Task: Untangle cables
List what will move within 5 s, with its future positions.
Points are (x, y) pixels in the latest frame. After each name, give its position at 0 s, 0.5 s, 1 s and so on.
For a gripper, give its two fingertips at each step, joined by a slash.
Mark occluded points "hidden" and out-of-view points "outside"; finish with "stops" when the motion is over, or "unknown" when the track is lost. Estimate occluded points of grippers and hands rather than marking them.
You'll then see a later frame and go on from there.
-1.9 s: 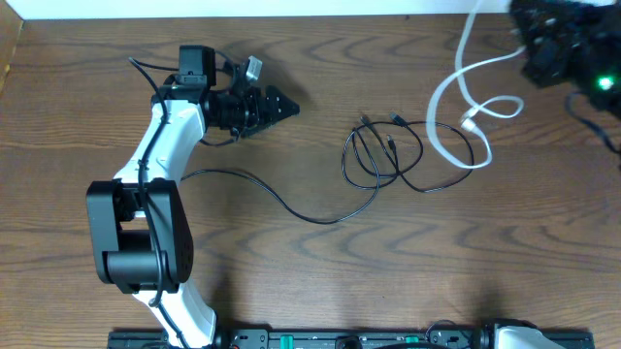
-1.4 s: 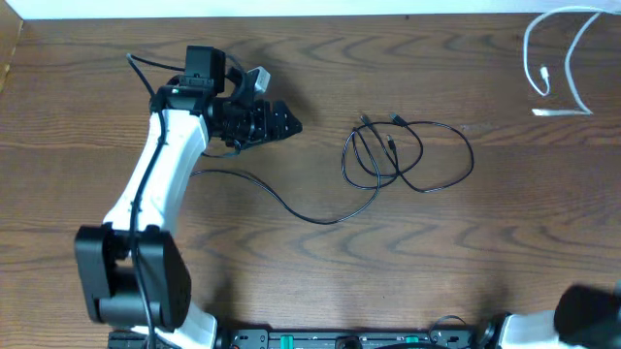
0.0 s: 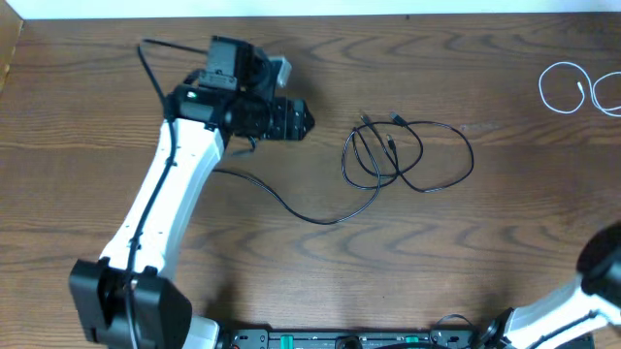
long black cable: (318, 176) (316, 177) (314, 178) (303, 176) (281, 169) (262, 161) (215, 162) (201, 163) (208, 163) stops
short black cable: (404, 157) (404, 157) (404, 157) (404, 158) (404, 160) (404, 160) (404, 160) (395, 161) (380, 162) (388, 134) (481, 129)
robot's left gripper: (279, 120)/(313, 122) (308, 147)/(343, 152) (356, 163)/(385, 160) (358, 153)/(360, 152) (341, 124)/(342, 124) (279, 97)/(281, 97) (205, 110)/(207, 109) (206, 113)/(207, 113) stops
robot's right gripper: outside (532, 53)/(566, 79) (520, 73)/(550, 93) (503, 79)/(532, 95) (452, 83)/(483, 92) (419, 91)/(449, 95) (379, 126)/(405, 116) (367, 140)/(385, 122) (371, 140)/(373, 138) (385, 106)/(385, 106) outside

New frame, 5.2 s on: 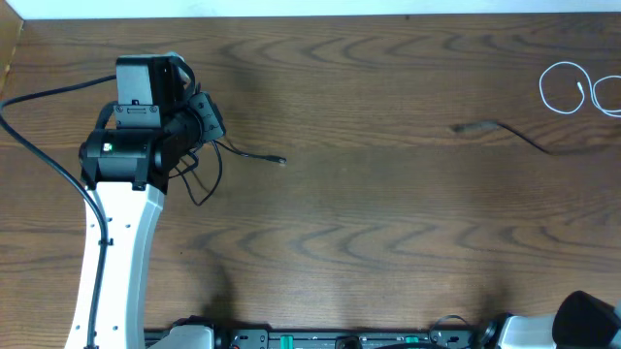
long black cable: (212, 163) (214, 163) (217, 162) (220, 160) (273, 121) (268, 109) (263, 102) (261, 99) (261, 114) (264, 130) (294, 105)
short black cable: (545, 141) (583, 161) (569, 171) stops
robot's left gripper: (208, 114)/(210, 114) (211, 116)/(213, 115) (214, 118)/(216, 117) (221, 116)/(223, 115) (310, 73)/(311, 73) (271, 45)/(272, 44) (259, 42)/(259, 40) (256, 56)/(256, 54) (254, 78)/(255, 77) (268, 80)/(268, 79) (267, 100)/(274, 66)
robot's right gripper: outside outside outside outside (507, 38)/(525, 48) (371, 66)/(387, 57) (286, 102)/(296, 86) (277, 93)/(292, 73) (283, 112)/(296, 89) (276, 115)/(278, 109) (285, 94)/(285, 94)

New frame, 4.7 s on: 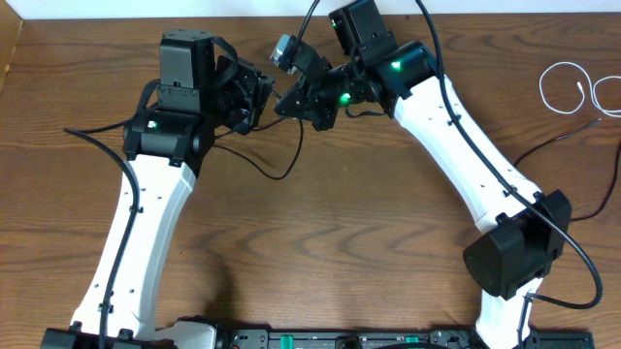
long black cable: (265, 134) (308, 91) (441, 44) (562, 32) (604, 48) (593, 86) (587, 107) hidden hidden (587, 107) (587, 107)
robot's left gripper: (271, 81)/(271, 79) (265, 101)/(276, 65) (262, 101)/(278, 68) (262, 102)/(278, 70) (268, 104)/(285, 72) (267, 105)/(284, 73) (259, 118)/(290, 96) (251, 134)/(294, 116) stops
robot's right gripper: (278, 111)/(278, 111) (315, 48)/(315, 48) outside outside outside outside (570, 3)/(605, 31) (444, 46)/(501, 41) (483, 123)/(557, 113) (493, 143)/(569, 134) (500, 97)/(579, 85)

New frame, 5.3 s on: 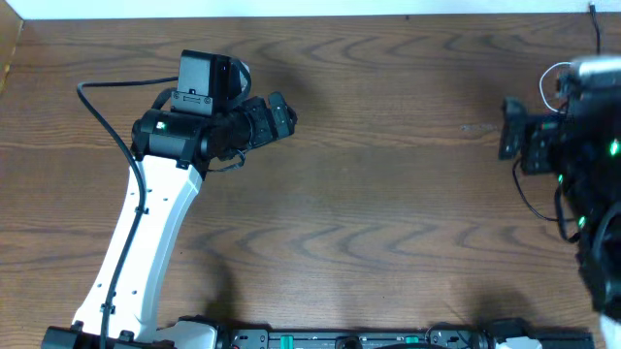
robot's left gripper: (251, 134)/(294, 116) (251, 134)/(294, 116) (251, 134)/(294, 116) (251, 134)/(294, 116) (251, 134)/(294, 116) (251, 134)/(294, 116) (251, 134)/(294, 116) (251, 134)/(294, 116) (251, 134)/(294, 116) (251, 135)/(294, 118) (226, 131)/(273, 114)
robot's right gripper: (505, 104)/(583, 95) (497, 158)/(568, 154) (475, 188)/(537, 185) (463, 197)/(519, 193) (459, 197)/(515, 191) (459, 197)/(514, 192) (463, 191)/(521, 186) (461, 194)/(517, 189) stops

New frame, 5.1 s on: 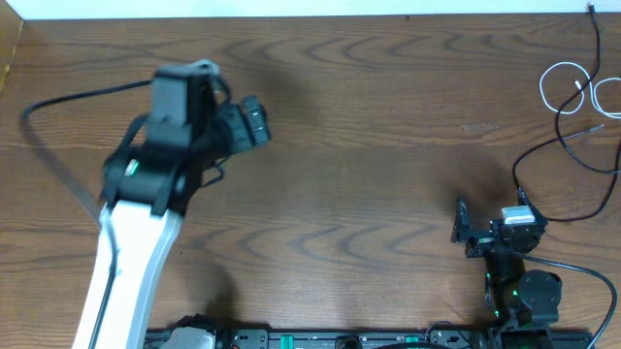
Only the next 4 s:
robot's left gripper: (211, 127)/(261, 111) (153, 135)/(212, 132) (165, 163)/(222, 164) (177, 184)/(229, 185) (178, 196)/(229, 195) stops

